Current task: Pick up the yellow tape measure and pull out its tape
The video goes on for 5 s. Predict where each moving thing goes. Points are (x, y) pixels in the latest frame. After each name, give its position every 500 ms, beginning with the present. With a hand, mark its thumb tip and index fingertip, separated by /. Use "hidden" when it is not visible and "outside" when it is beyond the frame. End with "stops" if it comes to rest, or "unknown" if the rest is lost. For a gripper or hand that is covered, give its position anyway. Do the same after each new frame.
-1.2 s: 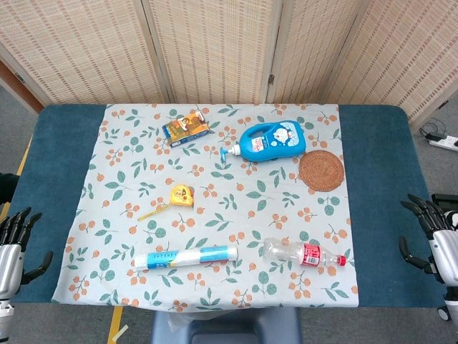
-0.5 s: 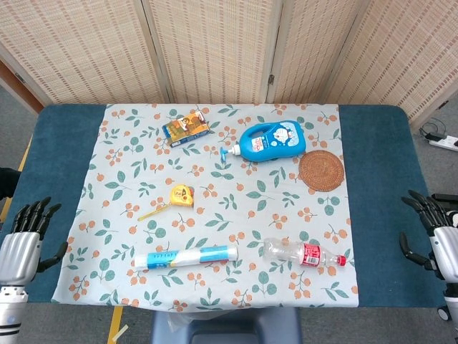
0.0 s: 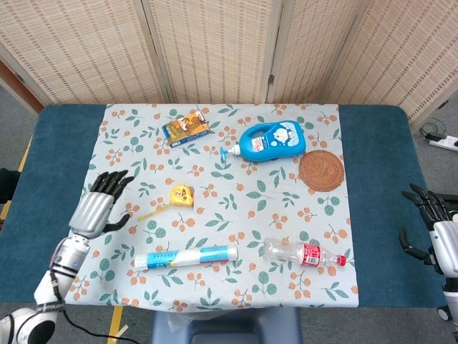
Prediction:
yellow tape measure: (182, 196) (182, 196) (182, 196) (182, 196) (183, 195) (192, 192) (213, 194) (224, 194) (223, 191) stops
left robot hand: (128, 215)/(134, 178) (167, 208)/(177, 173) (180, 209)/(190, 176) (178, 208)/(185, 180) (182, 206)/(186, 182) (192, 204)/(194, 180) (214, 206)/(215, 179) (226, 207)/(227, 178) (226, 203)/(225, 175) stops
right robot hand: (402, 228)/(401, 192) (407, 228)/(408, 191) (411, 228)/(414, 192) (415, 227)/(417, 192) (410, 227)/(412, 192) (368, 224)/(365, 189) (293, 218)/(284, 183) (255, 213)/(246, 175) (247, 209)/(239, 168) (240, 203)/(235, 162) (237, 200)/(232, 160)

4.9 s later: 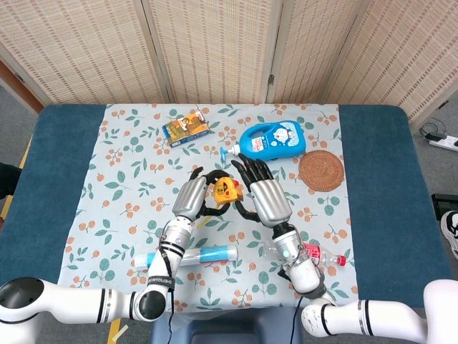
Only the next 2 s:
yellow tape measure: (227, 191) (224, 190) (222, 187) (221, 186) (214, 185)
left robot hand: (230, 204)/(229, 176) (227, 202)/(225, 175) (225, 199)/(223, 172) (224, 198)/(222, 171) (217, 197)/(216, 171)
right robot hand: (236, 201)/(231, 161) (240, 196)/(236, 156) (243, 191)/(241, 160) (244, 188)/(240, 179) (253, 185)/(248, 182)

